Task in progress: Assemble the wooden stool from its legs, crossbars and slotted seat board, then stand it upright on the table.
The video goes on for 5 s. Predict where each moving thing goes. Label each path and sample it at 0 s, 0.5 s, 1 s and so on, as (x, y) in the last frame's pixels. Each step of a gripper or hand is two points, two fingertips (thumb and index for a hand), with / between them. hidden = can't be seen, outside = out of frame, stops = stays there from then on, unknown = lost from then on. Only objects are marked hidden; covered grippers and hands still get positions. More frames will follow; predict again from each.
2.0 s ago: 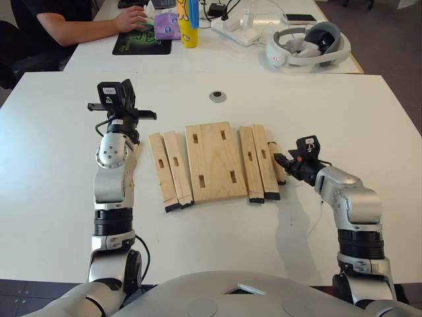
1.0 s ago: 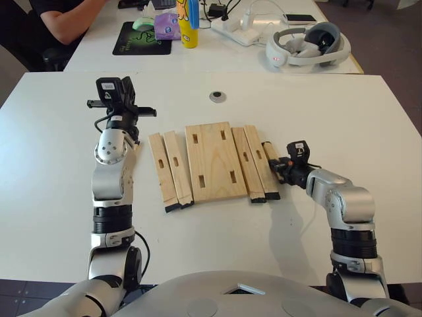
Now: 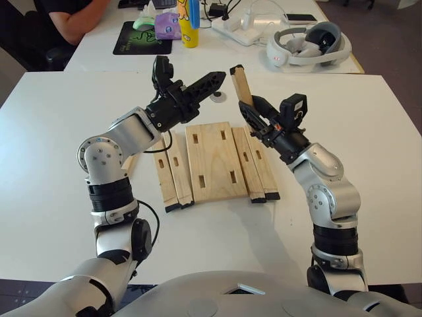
short wooden crossbar: (245, 97) (231, 104) (228, 104) (214, 108) (183, 119) (165, 129) (165, 136) (165, 144) stops
slotted wooden leg: (164, 172) (164, 172) (164, 172) (164, 172) (164, 172) (164, 172) (165, 172) (165, 172) (161, 172) (156, 171) (151, 171)
slotted wooden leg: (179, 169) (179, 169) (179, 169) (179, 169) (179, 169) (179, 169) (180, 168) (181, 168) (177, 167) (173, 166) (168, 165)
left gripper: (217, 73)/(226, 73) (220, 75)/(234, 82) (213, 77)/(228, 83) (198, 82)/(211, 88) (166, 96)/(179, 102) (148, 107)/(160, 114) (147, 116)/(159, 122) (147, 124)/(158, 130) (150, 125)/(160, 131) (153, 124)/(162, 130) (157, 123)/(164, 129)
right gripper: (239, 102)/(253, 96) (225, 110)/(237, 103) (223, 113)/(236, 105) (234, 120)/(247, 112) (261, 127)/(274, 122) (274, 130)/(287, 126) (267, 128)/(279, 124) (260, 126)/(272, 121) (257, 128)/(268, 123) (255, 131)/(266, 126) (252, 133)/(264, 129)
person's hand: outside outside (127, 0)/(132, 3) (130, 0)/(135, 3) (130, 0)/(136, 3) (133, 2)/(138, 6) (138, 7)/(143, 14) (143, 12)/(148, 21) (142, 18)/(148, 28) (140, 24)/(148, 35) (138, 30)/(147, 42)

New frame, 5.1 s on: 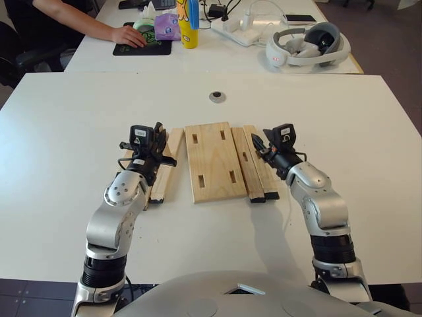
left gripper: (158, 123)/(165, 129) (145, 93)/(164, 99) (161, 74)/(171, 76) (165, 53)/(171, 52) (162, 80)/(168, 80) (149, 30)/(156, 30) (159, 85)/(165, 85) (101, 34)/(107, 35) (107, 71)/(110, 73) (126, 106)/(133, 111) (145, 142)/(157, 148)
right gripper: (252, 134)/(263, 129) (250, 134)/(262, 130) (247, 132)/(259, 128) (245, 131)/(257, 127) (245, 130)/(257, 126) (246, 129)/(257, 125) (245, 128)/(256, 124) (247, 129)/(258, 125) (256, 129)/(268, 126) stops

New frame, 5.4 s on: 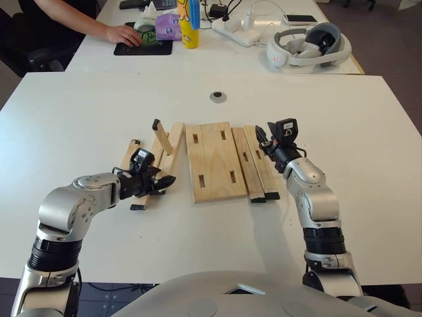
short wooden crossbar: (162, 137) (165, 137) (166, 137) (168, 136) (171, 135) (171, 132) (171, 129) (164, 54) (183, 55) (202, 72) (207, 78)
slotted wooden leg: (150, 171) (150, 171) (150, 171) (149, 170) (147, 170) (144, 168) (140, 168) stops
slotted wooden leg: (169, 158) (170, 158) (172, 158) (172, 156) (173, 155) (171, 153) (171, 149) (179, 81) (203, 81) (225, 90) (228, 95)
left gripper: (161, 170)/(175, 178) (165, 161)/(180, 169) (167, 154)/(182, 162) (166, 159)/(181, 167) (165, 165)/(180, 172) (162, 168)/(176, 174) (156, 164)/(169, 169) (158, 103)/(177, 111) (175, 104)/(192, 118) (189, 115)/(204, 130) (192, 117)/(206, 133)
right gripper: (256, 125)/(268, 122) (255, 126)/(267, 123) (255, 127)/(266, 125) (255, 127)/(266, 125) (255, 126)/(266, 124) (254, 127)/(266, 125) (253, 128)/(264, 125) (263, 100)/(275, 100) (252, 48)/(262, 52) (244, 53)/(253, 67) (242, 59)/(251, 73)

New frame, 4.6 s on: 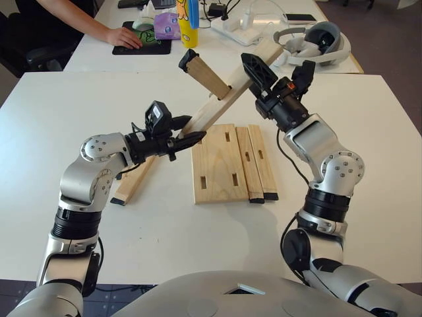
short wooden crossbar: (206, 75) (208, 79) (215, 80) (240, 73) (249, 69) (241, 70) (241, 86) (241, 110) (237, 119) (231, 123) (225, 127)
slotted wooden leg: (229, 92) (227, 96) (233, 97) (258, 91) (265, 91) (258, 90) (265, 99) (272, 115) (268, 125) (262, 127) (259, 126)
slotted wooden seat board: (218, 164) (218, 164) (218, 164) (218, 164) (218, 164) (217, 159) (213, 153) (207, 150) stops
left gripper: (192, 117)/(206, 133) (192, 117)/(205, 133) (188, 112)/(203, 130) (191, 127)/(207, 151) (217, 178)/(221, 208) (225, 171)/(229, 198) (219, 163)/(228, 187) (212, 161)/(224, 183) stops
right gripper: (242, 54)/(251, 70) (242, 60)/(251, 74) (249, 64)/(258, 76) (276, 63)/(283, 75) (285, 64)/(293, 76) (277, 63)/(286, 75) (280, 70)/(290, 82) (282, 86)/(294, 97) (277, 98)/(290, 108) (270, 101)/(285, 109) (264, 100)/(280, 109)

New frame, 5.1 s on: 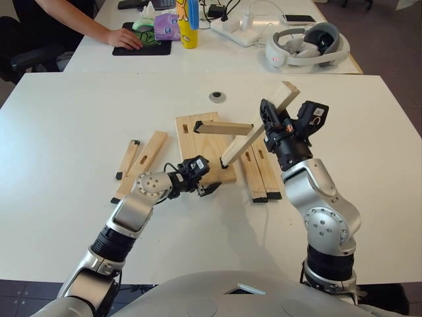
short wooden crossbar: (224, 128) (214, 146) (210, 149) (210, 147) (210, 143) (209, 137) (209, 134) stops
slotted wooden leg: (258, 126) (253, 137) (247, 137) (246, 134) (245, 129) (244, 124) (245, 122) (245, 124) stops
slotted wooden seat board: (205, 150) (203, 154) (203, 155) (202, 153) (202, 149) (201, 143) (202, 141) (204, 140) stops
left gripper: (209, 161)/(221, 183) (208, 165)/(220, 188) (211, 170)/(223, 193) (207, 174)/(220, 197) (207, 170)/(223, 191) (206, 164)/(222, 184) (207, 161)/(223, 181) (206, 160)/(222, 180) (206, 159)/(222, 179) (204, 160)/(220, 180) (203, 161)/(219, 181)
right gripper: (262, 100)/(280, 109) (252, 117)/(272, 125) (243, 120)/(263, 125) (241, 116)/(261, 122) (249, 73)/(272, 68) (253, 6)/(266, 6) (267, 9)/(275, 9) (257, 22)/(265, 22) (277, 12)/(284, 13) (266, 116)/(277, 113) (252, 172)/(268, 168)

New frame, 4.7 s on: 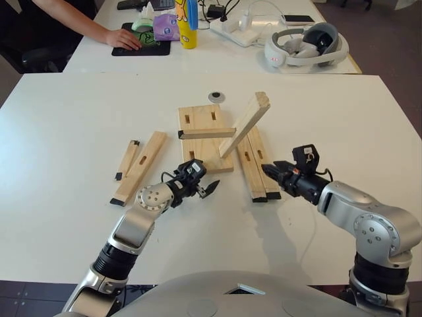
slotted wooden leg: (251, 164) (251, 164) (251, 164) (250, 164) (249, 164) (247, 164) (271, 116) (257, 121) (240, 137) stops
slotted wooden leg: (264, 162) (264, 162) (264, 162) (264, 162) (266, 161) (267, 160) (270, 160) stops
left gripper: (203, 161)/(220, 180) (202, 161)/(219, 181) (203, 161)/(219, 181) (203, 161)/(220, 181) (204, 161)/(220, 181) (204, 160)/(221, 180) (207, 162)/(222, 185) (206, 164)/(220, 187) (205, 166)/(219, 189) (207, 168)/(220, 192) (210, 168)/(222, 192)
right gripper: (261, 166)/(274, 162) (247, 174)/(264, 171) (242, 174)/(260, 173) (244, 178)/(261, 176) (244, 182)/(261, 179) (245, 185)/(261, 182) (275, 108)/(288, 111) (280, 95)/(289, 99) (259, 143)/(267, 141) (241, 163)/(256, 160) (238, 161)/(256, 159)

